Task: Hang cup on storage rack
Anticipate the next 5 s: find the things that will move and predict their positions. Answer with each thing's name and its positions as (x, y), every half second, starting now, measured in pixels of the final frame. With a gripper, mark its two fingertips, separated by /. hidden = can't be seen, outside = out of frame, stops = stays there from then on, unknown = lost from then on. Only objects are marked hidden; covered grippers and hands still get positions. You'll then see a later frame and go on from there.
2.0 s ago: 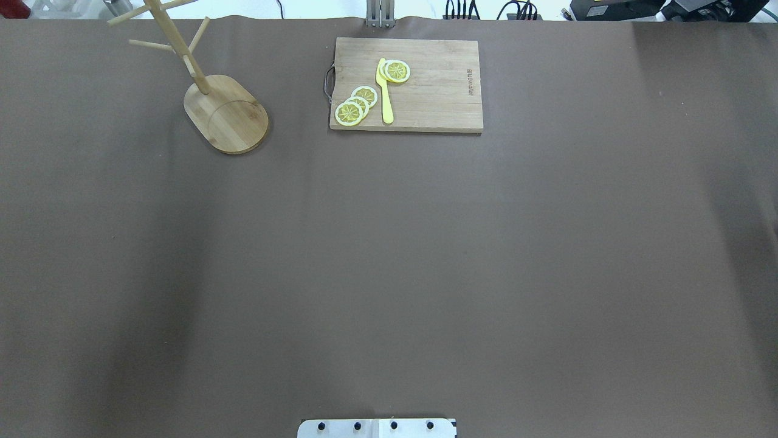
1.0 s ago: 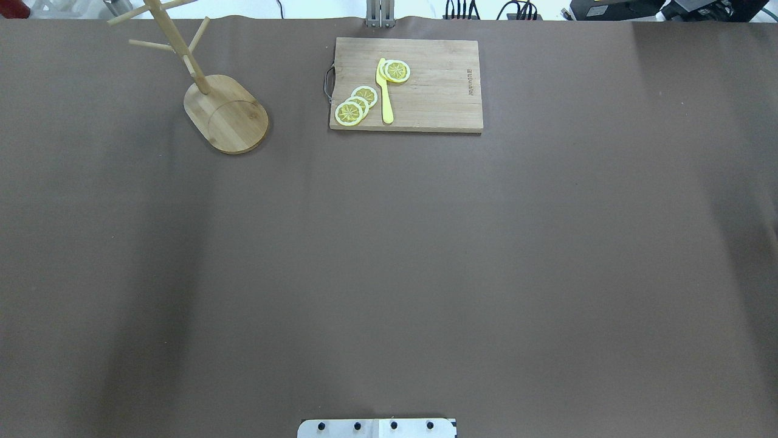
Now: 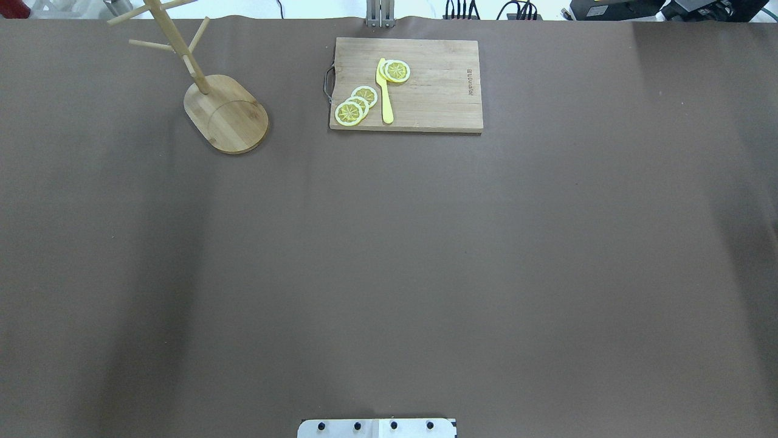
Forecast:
blue mug: hidden hidden hidden hidden hidden hidden hidden (742, 170) (636, 160) (525, 171) (442, 203)
robot's right gripper: outside outside outside outside outside outside outside (776, 166)/(777, 166) (656, 149)/(658, 149) (543, 160)/(545, 160) (460, 192)/(462, 191)

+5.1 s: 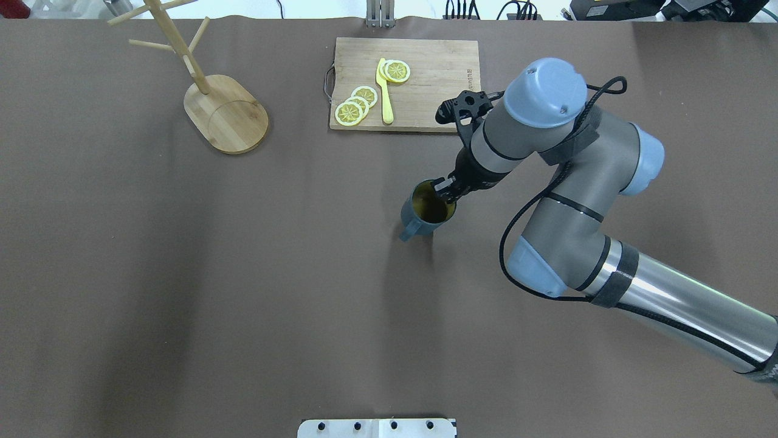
blue mug: (427, 209) (393, 222) (380, 229) (374, 231) stops
robot's left gripper: outside outside outside outside outside outside (26, 144)/(51, 157) (162, 147)/(185, 170) (232, 186)/(255, 215) (295, 223)/(322, 255) (322, 237)/(350, 270)
robot's right gripper: (450, 197)/(452, 196) (413, 214)/(415, 213) (403, 221)/(406, 220) (396, 227)/(398, 227) (381, 222)/(415, 220) (467, 179)/(514, 180) (587, 166)/(631, 162) (625, 170)/(669, 164) (669, 162)/(712, 153) (682, 163)/(723, 153) (683, 163)/(724, 154)

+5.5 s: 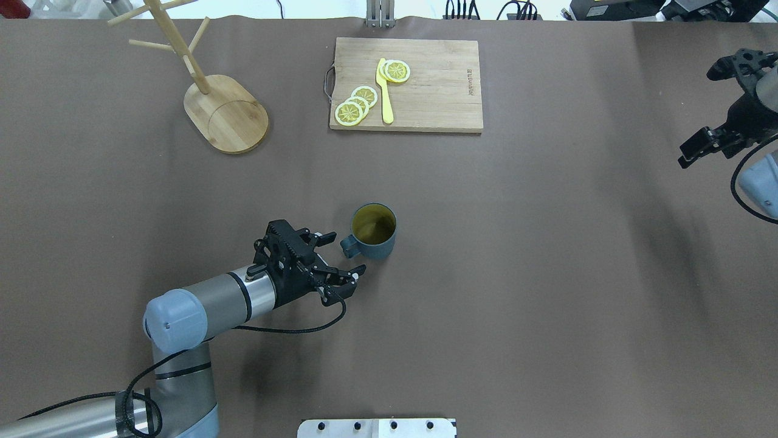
blue mug: (372, 231) (373, 229) (375, 226) (364, 196) (349, 156) (319, 113) (274, 65) (247, 34) (233, 14) (223, 4) (213, 3)
robot's left gripper: (335, 236)/(362, 266) (346, 240)/(357, 253) (349, 239)/(356, 246) (354, 230)/(361, 236) (337, 189)/(344, 192) (289, 130)/(293, 127) (250, 87)/(252, 79) (229, 56)/(227, 45) (212, 26)/(207, 13) (206, 14)/(200, 0) (197, 13)/(189, 0)
robot's right gripper: (683, 164)/(724, 154) (683, 164)/(724, 155) (683, 165)/(725, 156) (684, 165)/(726, 156) (687, 162)/(729, 153) (699, 159)/(742, 151) (709, 159)/(752, 152) stops

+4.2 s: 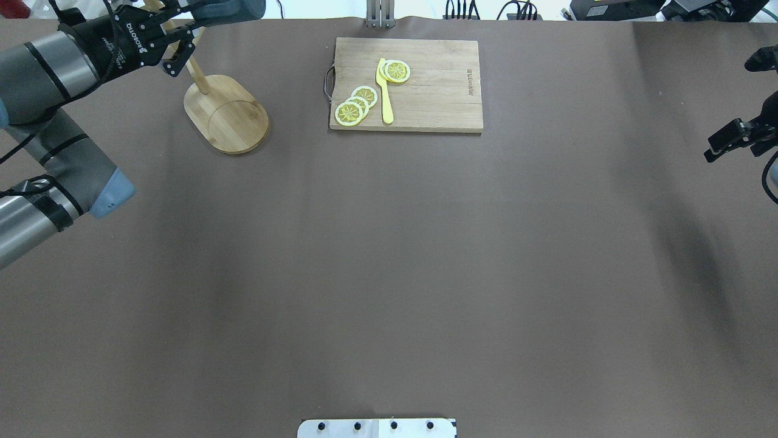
blue mug: (227, 5) (218, 4) (209, 2) (201, 5) (192, 10) stops
robot's left gripper: (209, 17)/(203, 4) (202, 12)/outside (191, 11)/outside (185, 14)/(177, 2) (177, 23)/(169, 11) (175, 27)/(167, 15) (173, 31)/(165, 19) (177, 41)/(159, 13) (166, 59)/(131, 7) (138, 75)/(108, 28) (106, 88)/(94, 62)
robot's right gripper: (709, 158)/(752, 152) (709, 158)/(753, 152) (709, 157)/(752, 152) (709, 157)/(752, 152) (709, 157)/(752, 151) (711, 157)/(755, 153) (713, 158)/(756, 153) (712, 157)/(755, 153) (712, 156)/(755, 151) (727, 141)/(771, 137) (748, 131)/outside

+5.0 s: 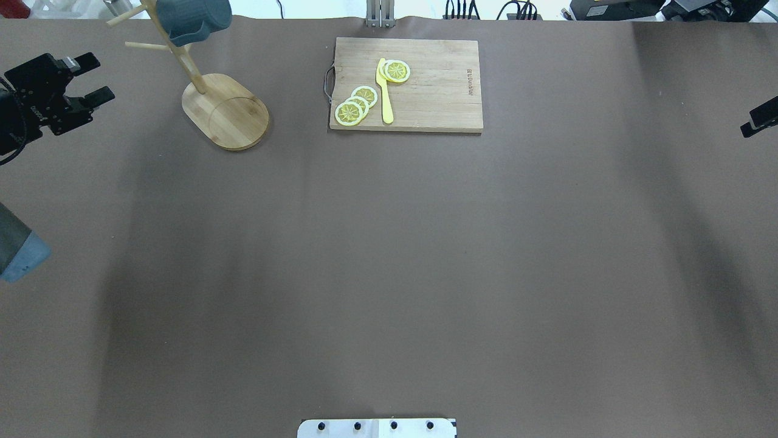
robot's left gripper: (110, 89)/(96, 60) (36, 51)/(43, 41) outside/(2, 16) outside outside outside outside outside outside outside outside
robot's right gripper: (746, 132)/outside (767, 125)/outside outside outside outside outside outside outside outside outside outside

